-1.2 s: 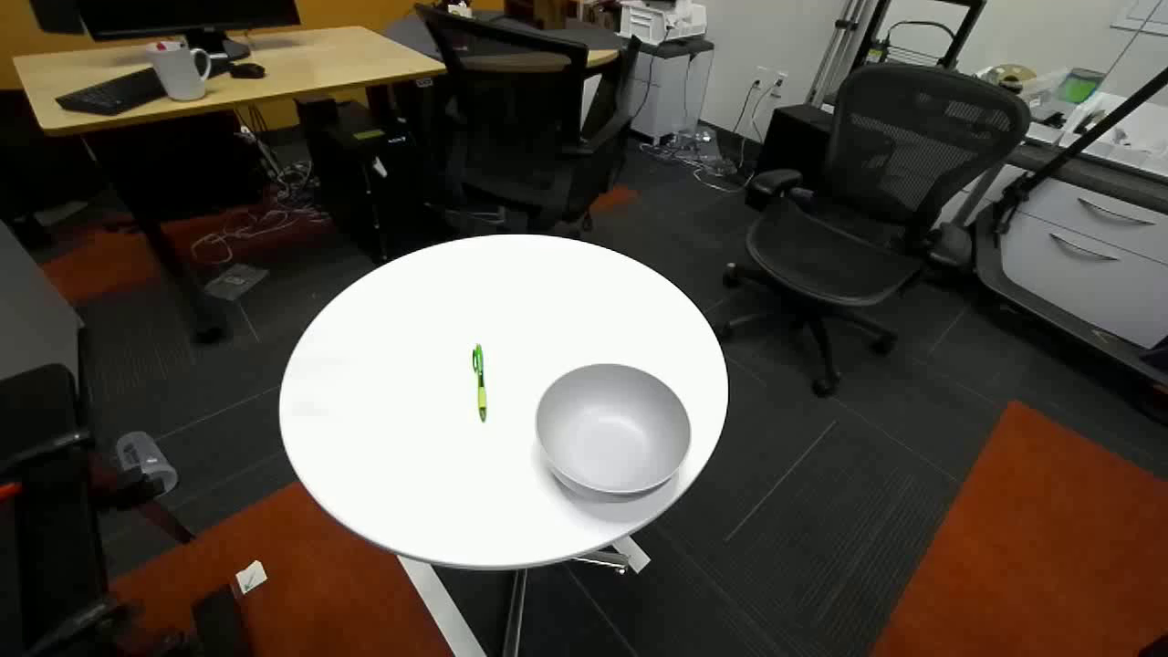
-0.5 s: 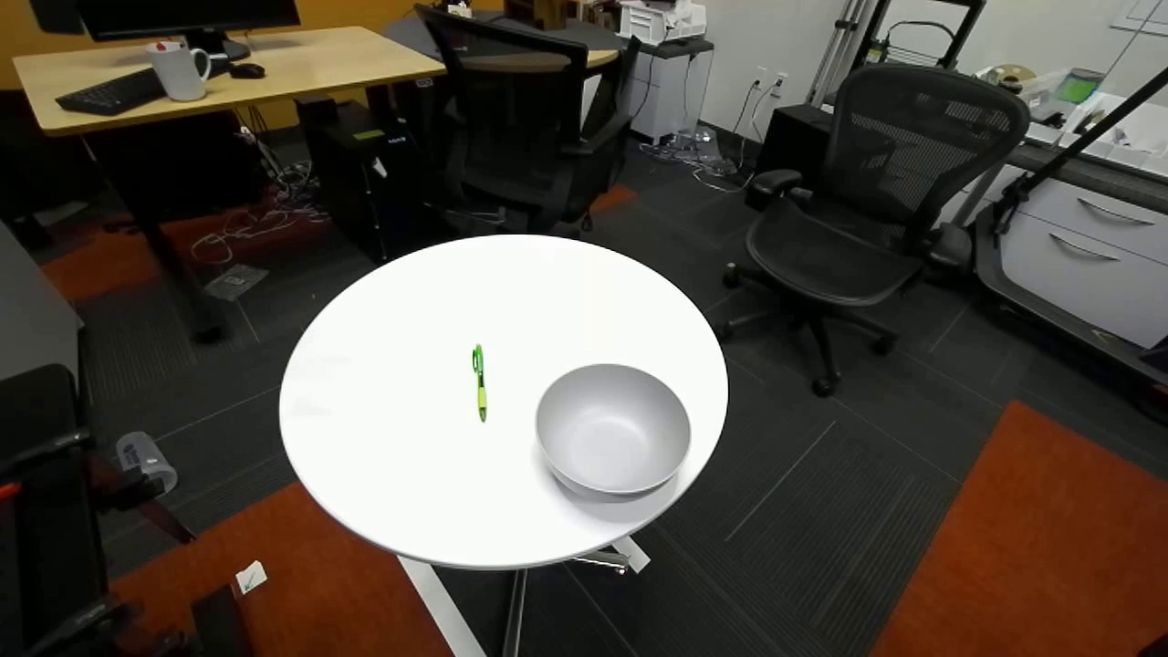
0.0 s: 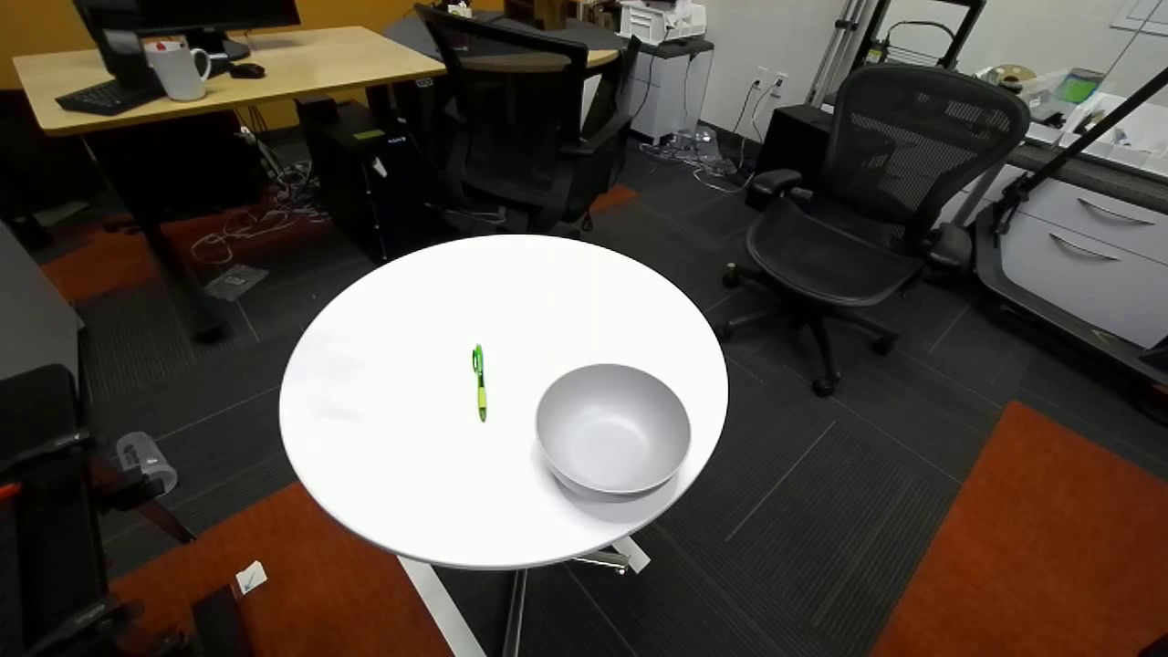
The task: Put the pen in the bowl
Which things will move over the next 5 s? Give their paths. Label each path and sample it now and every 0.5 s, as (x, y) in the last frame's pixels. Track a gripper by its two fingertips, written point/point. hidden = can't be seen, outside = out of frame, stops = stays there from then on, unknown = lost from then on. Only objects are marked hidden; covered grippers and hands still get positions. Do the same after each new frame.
gripper: (152, 91)/(135, 76) (305, 212)/(266, 189) (326, 228)/(283, 205) (391, 216)/(339, 207) (446, 267)/(379, 267) (468, 321)/(398, 323) (486, 344)/(416, 350) (493, 359)/(425, 364) (506, 371)/(440, 373) (507, 383)/(463, 381) (496, 380)/(488, 380)

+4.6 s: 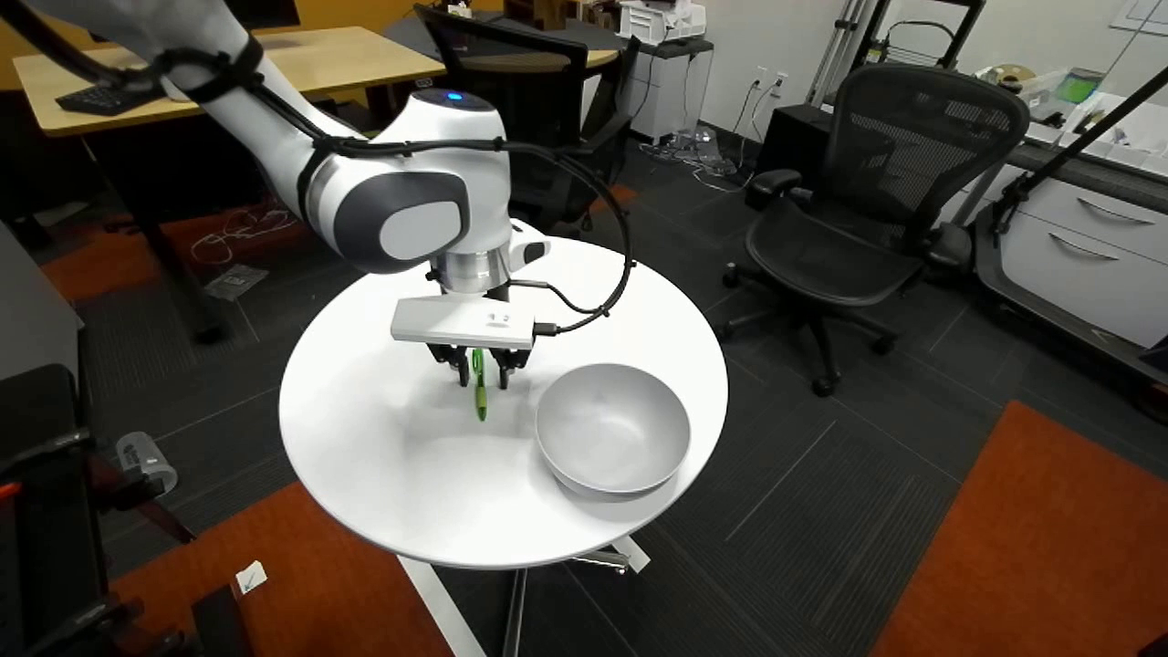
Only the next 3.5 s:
green pen: (480, 381) (490, 376) (529, 359) (570, 341) (584, 354) (594, 406) (615, 445) (599, 434)
gripper: (505, 382)/(468, 380) (498, 378)/(491, 378) (537, 315)/(530, 314) (599, 310)/(591, 309) (588, 357)/(582, 354) (585, 394)/(572, 385) (601, 401)/(561, 374) unknown

